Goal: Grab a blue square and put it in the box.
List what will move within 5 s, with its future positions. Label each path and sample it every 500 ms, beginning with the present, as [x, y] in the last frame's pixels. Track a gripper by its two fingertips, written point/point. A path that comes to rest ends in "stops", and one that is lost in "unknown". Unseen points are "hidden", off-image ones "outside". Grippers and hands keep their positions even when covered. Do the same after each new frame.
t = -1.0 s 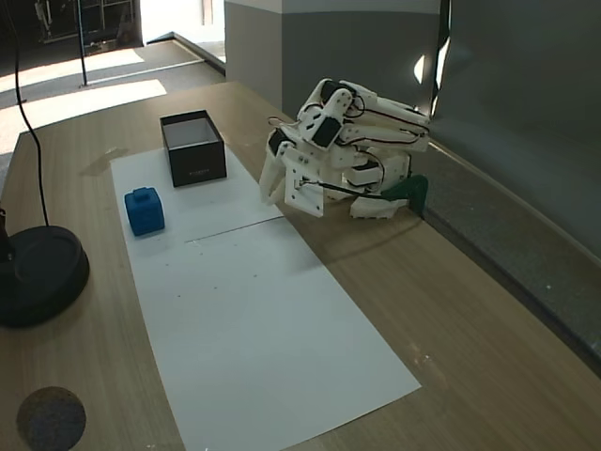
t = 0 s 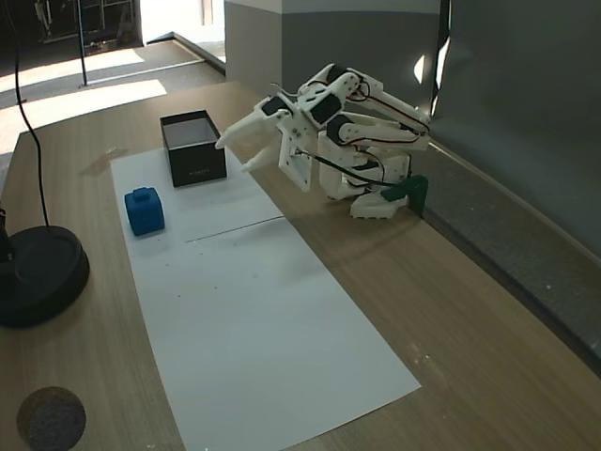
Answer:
blue cube block: [145, 210] [145, 210] [145, 210] [145, 210] [141, 192] [143, 130] [180, 111] [183, 130] [184, 142] stops
gripper: [238, 171]/[217, 151] [221, 155]/[177, 135] [184, 179]/[135, 182] [173, 202]/[126, 208] [158, 217]/[139, 219] [151, 76]/[137, 67] [186, 119]/[172, 114] [192, 139]/[171, 132] [155, 65]/[155, 65] outside outside

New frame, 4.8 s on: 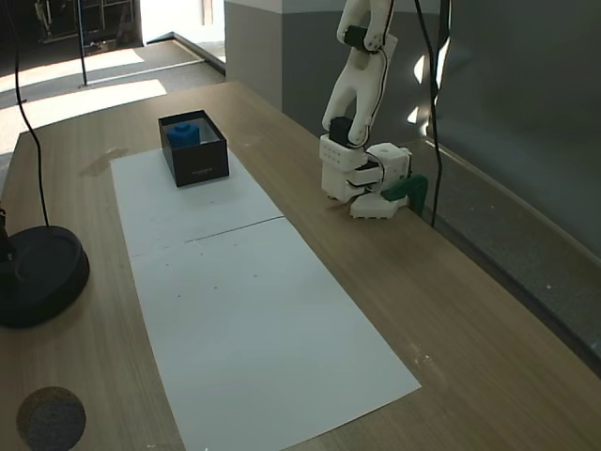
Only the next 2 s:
gripper: outside outside [299, 43]/[299, 43] [232, 161]/[232, 161] [267, 207]/[267, 207]

